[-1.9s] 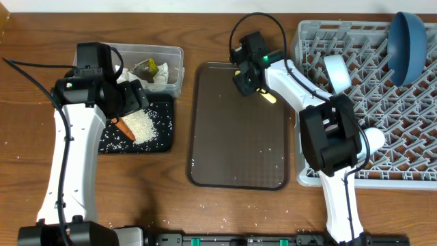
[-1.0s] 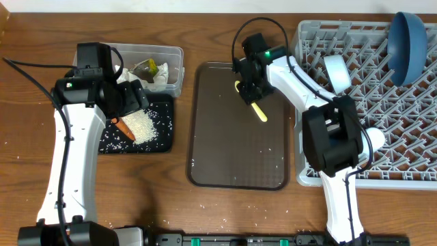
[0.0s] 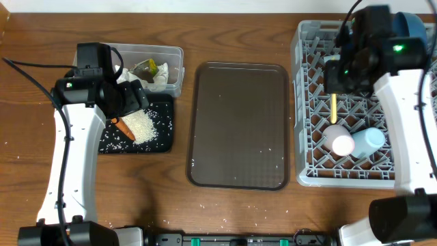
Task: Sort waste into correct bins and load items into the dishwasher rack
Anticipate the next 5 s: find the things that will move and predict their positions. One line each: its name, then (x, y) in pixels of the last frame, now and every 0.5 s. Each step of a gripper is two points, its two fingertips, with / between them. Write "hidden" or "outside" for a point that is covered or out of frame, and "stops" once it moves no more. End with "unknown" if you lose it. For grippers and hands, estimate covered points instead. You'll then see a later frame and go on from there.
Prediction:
yellow spoon: (333, 89) (311, 123) stops
robot's left gripper: (106, 113)/(140, 100) (106, 113)/(140, 100) (106, 113)/(140, 100) (106, 113)/(140, 100) (106, 113)/(140, 101) (106, 113)/(140, 101) (106, 113)/(140, 101) (104, 116)/(140, 103) (103, 125)/(141, 119) (123, 137)/(158, 137) (123, 137)/(158, 137)
robot's right gripper: (330, 86)/(330, 86) (316, 98)/(330, 98) (309, 81)/(350, 80) (337, 100)/(386, 101) (328, 124)/(368, 124) (320, 139)/(357, 139) stops

